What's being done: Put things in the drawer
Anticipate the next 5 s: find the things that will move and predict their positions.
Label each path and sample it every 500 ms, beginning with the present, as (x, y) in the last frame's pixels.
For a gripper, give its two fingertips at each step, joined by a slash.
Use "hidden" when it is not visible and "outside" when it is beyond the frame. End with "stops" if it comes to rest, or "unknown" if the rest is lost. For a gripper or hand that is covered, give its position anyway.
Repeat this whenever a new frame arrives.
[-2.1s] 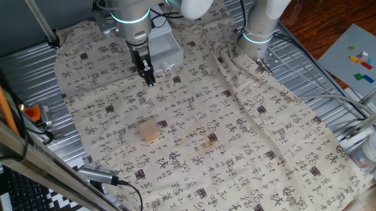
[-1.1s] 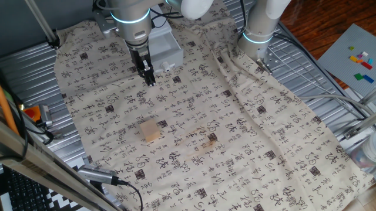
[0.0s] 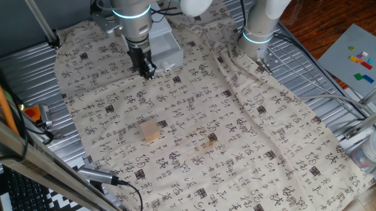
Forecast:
gripper: (149, 82)/(141, 74) (141, 84)/(141, 84) (138, 100)/(138, 100) (138, 113)/(138, 113) (137, 117)/(137, 117) (136, 119)/(136, 119) (137, 119)/(137, 119) (136, 119)/(136, 119) (141, 127)/(140, 126) (148, 132)/(141, 123) (151, 137)/(141, 122)

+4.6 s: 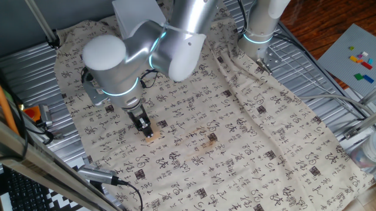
wooden cube: (150, 130) (150, 131) (151, 131) (152, 129) (153, 117) (155, 99) (157, 86) (157, 87) (157, 85) (156, 77) (154, 66)
gripper: (149, 135)/(140, 121) (151, 137)/(141, 122) (152, 136)/(142, 121) (152, 133)/(144, 122) (156, 118)/(146, 109) (159, 93)/(147, 85) (161, 87)/(149, 79) (161, 86)/(149, 78) (160, 87)/(149, 78) (159, 82)/(147, 74) (156, 62)/(144, 55)

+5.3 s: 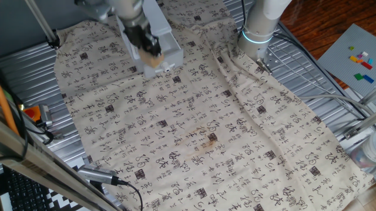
wooden cube: (152, 57) (152, 42) (152, 45) (152, 48) (152, 50) (153, 52) (153, 53) (154, 54) stops
gripper: (155, 54)/(142, 48) (155, 42)/(142, 36) (152, 45)/(140, 39) (154, 48)/(142, 42) (155, 51)/(144, 44) (156, 52)/(145, 45) (156, 53)/(145, 46) (156, 53)/(145, 47) (157, 53)/(145, 47) (157, 54)/(146, 47) (157, 62)/(151, 58)

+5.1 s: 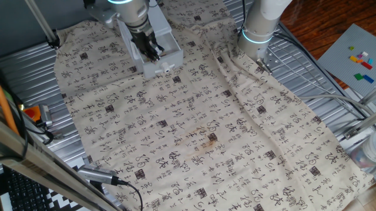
gripper: (156, 64)/(153, 61) (158, 71)/(158, 71) (164, 77)/(164, 77) (168, 75)/(168, 75) (169, 74)/(169, 74) (171, 76)/(171, 76) (172, 75)/(172, 75) (170, 69)/(170, 69) (169, 69)/(169, 69) (169, 72)/(169, 72) (166, 72)/(166, 72)

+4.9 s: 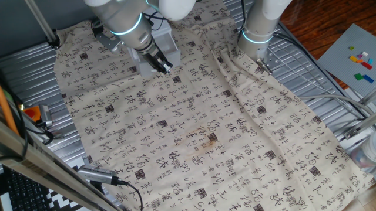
white drawer with white knob: (155, 52) (154, 50) (153, 49) (153, 48) (153, 47) (153, 45) (152, 44) (150, 40) (148, 37) (147, 35) (146, 33)
gripper: (167, 73)/(167, 73) (166, 71)/(166, 71) (166, 69)/(166, 69) (166, 65)/(166, 65) (165, 59)/(165, 59) (164, 55)/(164, 55) (163, 52)/(163, 52) (162, 48)/(162, 48) (162, 44)/(162, 44) (161, 41)/(161, 41) (162, 39)/(162, 39)

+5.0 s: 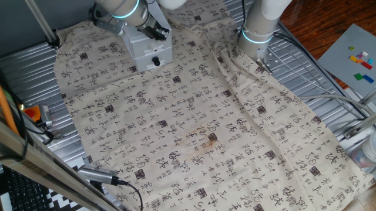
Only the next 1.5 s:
gripper: (162, 39)/(162, 39) (161, 39)/(161, 39) (160, 42)/(160, 42) (161, 54)/(161, 54)

